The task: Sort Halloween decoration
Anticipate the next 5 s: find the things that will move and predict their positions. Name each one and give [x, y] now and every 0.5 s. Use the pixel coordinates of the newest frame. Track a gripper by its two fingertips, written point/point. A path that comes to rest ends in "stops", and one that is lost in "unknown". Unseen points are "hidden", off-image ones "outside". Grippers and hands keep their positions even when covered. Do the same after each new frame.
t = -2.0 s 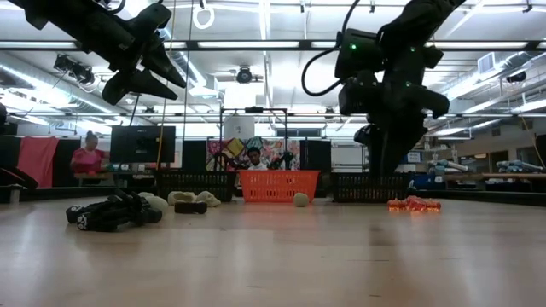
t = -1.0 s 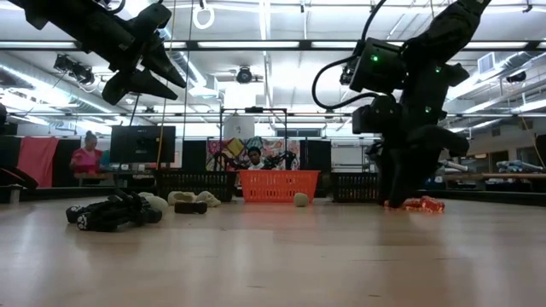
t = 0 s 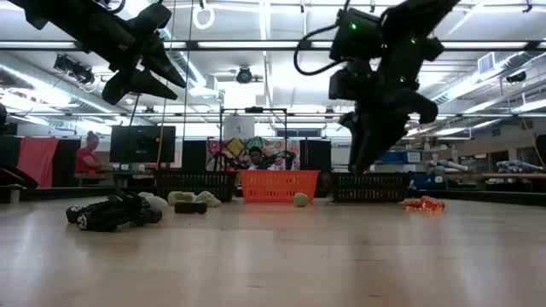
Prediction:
small translucent orange pumpkin: [356, 171] [342, 148] [352, 158] [372, 175] hidden hidden hidden hidden hidden hidden hidden
robot's right gripper: [358, 170]/[352, 170] [341, 150]/[339, 146] [350, 160]/[350, 157] [368, 180]/[368, 178] [368, 181]/[370, 178] [354, 144]/[356, 144] [354, 130]/[352, 133] [382, 150]/[382, 155] [408, 184]/[411, 187] [411, 199]/[414, 202] [411, 211]/[414, 210]

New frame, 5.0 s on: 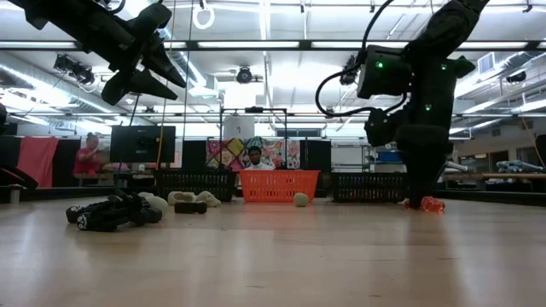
small translucent orange pumpkin: [413, 204] [412, 204] [388, 184] [372, 173] [369, 173] [365, 174] hidden hidden hidden hidden hidden
robot's left gripper: [177, 97]/[185, 86] [177, 97]/[185, 86] [177, 97]/[185, 86] [177, 97]/[185, 86] [177, 97]/[185, 86] [177, 97]/[185, 86] [177, 97]/[185, 85] [177, 97]/[185, 86] [164, 107]/[170, 93] [150, 158]/[155, 151] [167, 189]/[174, 186]
robot's right gripper: [411, 211]/[414, 210] [409, 211]/[410, 210] [396, 194]/[395, 194] [362, 163]/[362, 163] [358, 158]/[359, 158] [364, 173]/[365, 173] [368, 184]/[370, 183] [360, 162]/[362, 164] [359, 155]/[359, 158] [361, 121]/[363, 123] [362, 96]/[365, 101]

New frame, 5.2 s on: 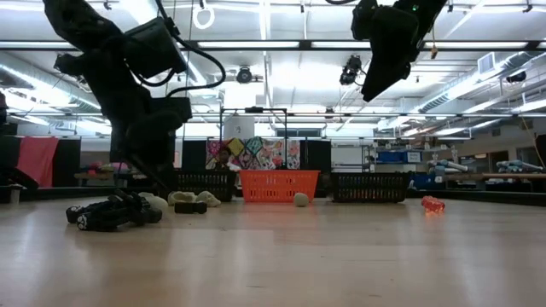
small white skull: [177, 199] [176, 198] [175, 198] [174, 198] [178, 185] [186, 177] [196, 171] [205, 164] hidden hidden hidden
robot's left gripper: [171, 190]/[176, 190] [179, 197]/[183, 200] [182, 207]/[185, 209] [181, 206]/[183, 207] [187, 191]/[188, 191] [201, 157]/[202, 156] [208, 149]/[210, 149] [211, 164]/[215, 164] [207, 181]/[211, 180] [211, 170]/[221, 166] [225, 145]/[228, 138]
robot's right gripper: [363, 95]/[365, 100] [362, 94]/[365, 100] [362, 95]/[365, 100] [360, 95]/[363, 100] [358, 94]/[361, 98] [354, 92]/[358, 96] [347, 89]/[352, 93] [340, 82]/[345, 87] stops

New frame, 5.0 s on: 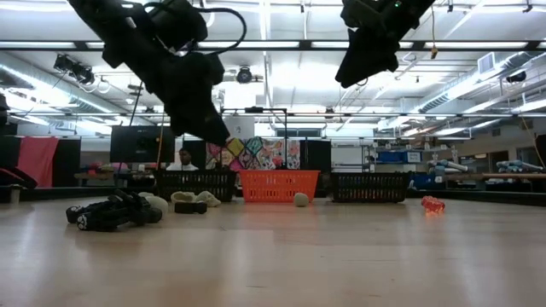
small white skull: [207, 200] [207, 200] [207, 199] [209, 194] [213, 175] [212, 166] hidden hidden hidden hidden hidden
small white skull: [186, 199] [184, 199] [175, 200] [166, 200] stops
robot's left gripper: [225, 145]/[228, 138] [218, 185]/[219, 186] [214, 204]/[214, 207] [211, 205]/[212, 205] [225, 167]/[226, 167] [216, 152]/[218, 153] [203, 172]/[205, 173] [214, 167]/[220, 169] [228, 156]/[231, 151] [188, 175]/[186, 172] [164, 199]/[159, 199]
robot's right gripper: [337, 80]/[343, 85] [337, 77]/[341, 83] [337, 75]/[341, 81] [337, 75]/[341, 81] [338, 75]/[340, 81] [350, 89]/[354, 92] [347, 90]/[354, 93] [347, 90]/[354, 94] [347, 88]/[352, 93] [347, 80]/[351, 87] [340, 73]/[344, 81]

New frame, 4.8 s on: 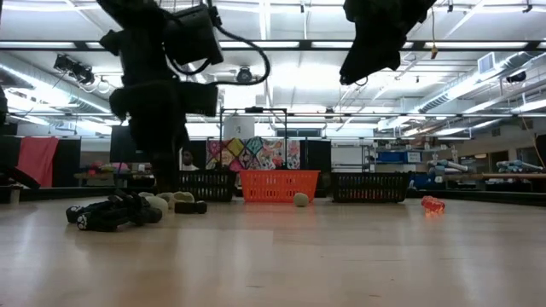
small white skull: [166, 200] [166, 200] [167, 199] [167, 197] [192, 166] [203, 159] hidden hidden hidden hidden hidden
robot's left gripper: [175, 188]/[171, 186] [168, 205]/[163, 205] [165, 206]/[162, 206] [163, 205]/[164, 204] [198, 160]/[200, 160] [203, 156]/[206, 157] [198, 181]/[202, 182] [189, 173]/[198, 174] [195, 145]/[194, 142] [165, 167]/[165, 158] [154, 177]/[153, 175]
robot's right gripper: [341, 75]/[345, 82] [339, 74]/[344, 81] [339, 75]/[343, 82] [337, 74]/[341, 80] [337, 74]/[341, 80] [336, 73]/[340, 79] [330, 84]/[334, 90] [329, 85]/[333, 91] [328, 82]/[332, 89] [323, 61]/[326, 72] [321, 57]/[324, 68]

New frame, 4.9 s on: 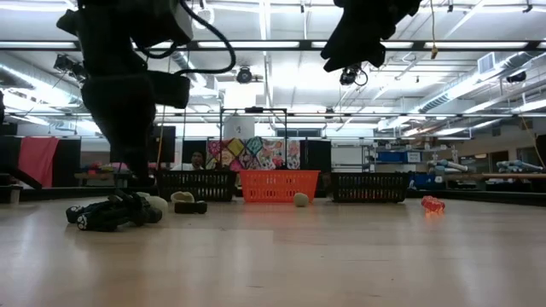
small white skull: [183, 200] [179, 200] [176, 200] [172, 201] [169, 201] [157, 197] stops
small black oblong decoration: [190, 207] [190, 207] [190, 207] [189, 205] [190, 202] [197, 207] [197, 207] [197, 207] [199, 207] [203, 203] [218, 185]
robot's left gripper: [145, 179]/[145, 179] [200, 176]/[201, 171] [184, 204]/[185, 203] [179, 205]/[180, 205] [179, 203]/[180, 203] [176, 197]/[176, 197] [213, 163]/[214, 163] [203, 165]/[202, 160] [192, 215]/[185, 216] [194, 217]/[192, 218] [205, 197]/[205, 197]

